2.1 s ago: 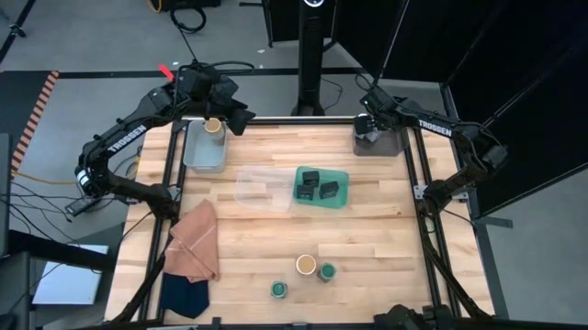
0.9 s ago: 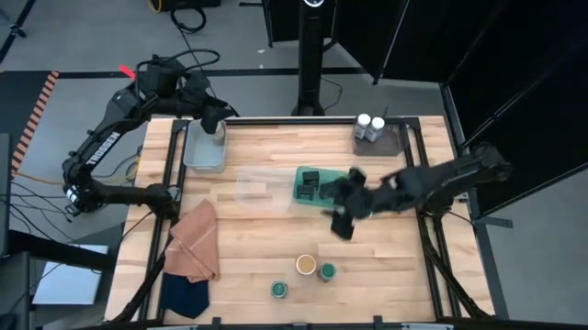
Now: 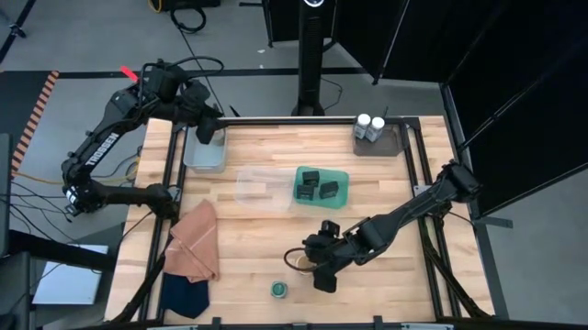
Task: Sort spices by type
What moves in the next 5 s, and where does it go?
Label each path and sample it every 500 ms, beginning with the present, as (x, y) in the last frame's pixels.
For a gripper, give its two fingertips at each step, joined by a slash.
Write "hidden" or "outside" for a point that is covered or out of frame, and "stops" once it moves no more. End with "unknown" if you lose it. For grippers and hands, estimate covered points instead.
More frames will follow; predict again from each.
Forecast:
robot's left gripper: (223, 115)/(228, 123) (226, 111)/(231, 120) (248, 141)/(248, 151) (276, 172)/(280, 180) (283, 243)/(281, 256) (307, 240)/(307, 253) (308, 248)/(303, 265) (308, 253)/(301, 271) (310, 254)/(303, 275) stops
robot's right gripper: (309, 270)/(312, 249) (304, 265)/(309, 244) (326, 239)/(333, 220) (375, 228)/(379, 210) (402, 235)/(404, 216) (410, 239)/(412, 221) (408, 241)/(410, 224) (404, 243)/(407, 225) (403, 243)/(405, 226) stops

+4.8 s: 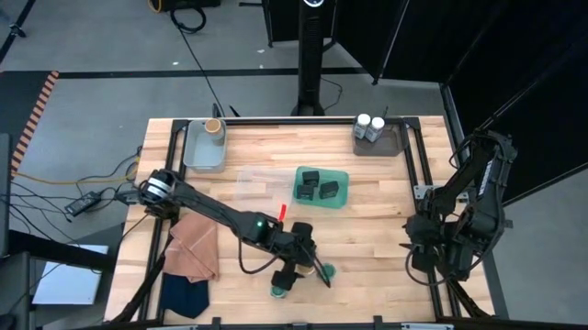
spice jar with tan lid: (306, 265) (306, 266) (307, 266) (303, 252) (298, 228) (292, 204) (262, 172) hidden (207, 147) stops
robot's left gripper: (313, 252)/(305, 275) (315, 254)/(307, 276) (314, 257)/(307, 275) (313, 254)/(308, 270) (312, 238)/(309, 254) (305, 204)/(306, 221) (264, 156)/(271, 172) (218, 140)/(229, 150) (198, 132)/(213, 135) (198, 142)/(212, 142) (198, 144)/(213, 144)

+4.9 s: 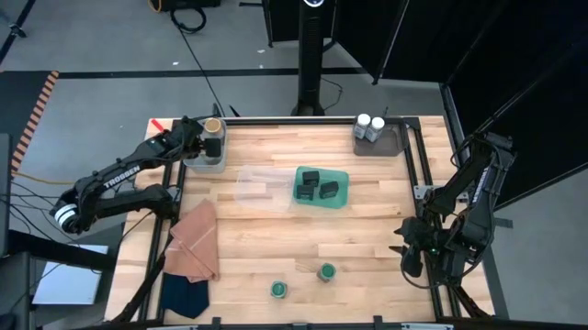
robot's left gripper: (199, 143)/(213, 144) (200, 135)/(217, 137) (224, 121)/(232, 137) (264, 186)/(264, 210) (279, 244)/(277, 267) (283, 274)/(279, 297) (284, 277)/(280, 300) (285, 276)/(281, 299) (289, 279)/(285, 301) (288, 279)/(285, 301) (287, 280)/(285, 293)

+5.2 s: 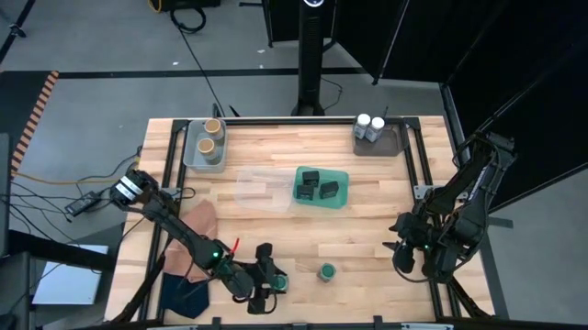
spice jar with green lid: (280, 283) (269, 233) (259, 194) (251, 180) stops
robot's left gripper: (288, 277)/(287, 290) (273, 231)/(277, 241) (260, 179)/(269, 185) (244, 174)/(254, 176) (244, 170)/(253, 172) (247, 170)/(257, 174) (248, 169)/(263, 175) (275, 149)/(288, 165) (311, 191)/(314, 212) (335, 232)/(333, 255) (339, 262)/(332, 287)
robot's right gripper: (384, 243)/(390, 229) (383, 242)/(389, 228) (380, 239)/(387, 225) (379, 238)/(386, 224) (379, 237)/(385, 223) stops

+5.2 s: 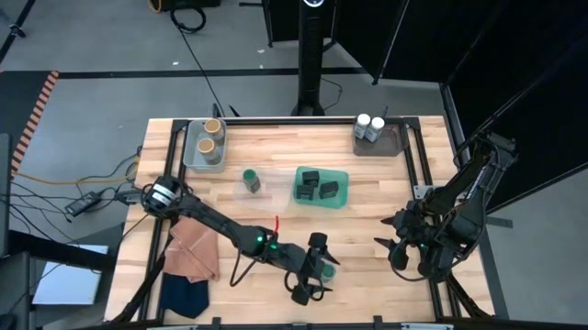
spice jar with green lid: (326, 272) (326, 272) (326, 272) (326, 272) (327, 271) (329, 272) (308, 241) (288, 210) (271, 185) hidden hidden
robot's left gripper: (340, 265)/(333, 289) (336, 262)/(329, 286) (339, 262)/(332, 285) (339, 263)/(333, 285) (338, 266)/(335, 279) (339, 266)/(337, 279) (310, 214)/(318, 224) (281, 187)/(292, 192) (267, 173)/(278, 175) (262, 176)/(273, 176) (264, 180)/(274, 181)

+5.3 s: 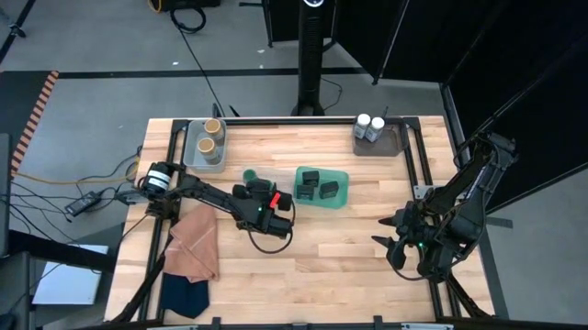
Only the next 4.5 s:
robot's left gripper: (262, 180)/(275, 182) (258, 183)/(278, 187) (264, 178)/(284, 186) (272, 156)/(295, 168) (257, 151)/(279, 173) (205, 118)/(227, 143) (168, 104)/(183, 129) (178, 131)/(188, 148) (198, 166)/(203, 182) (220, 214)/(215, 230)
robot's right gripper: (372, 237)/(379, 222) (372, 237)/(379, 221) (372, 237)/(379, 221) (372, 239)/(378, 223) (364, 245)/(367, 225) (421, 182)/(413, 160) (443, 156)/(433, 136) (444, 152)/(434, 134) (428, 163)/(421, 146) (424, 183)/(414, 165)

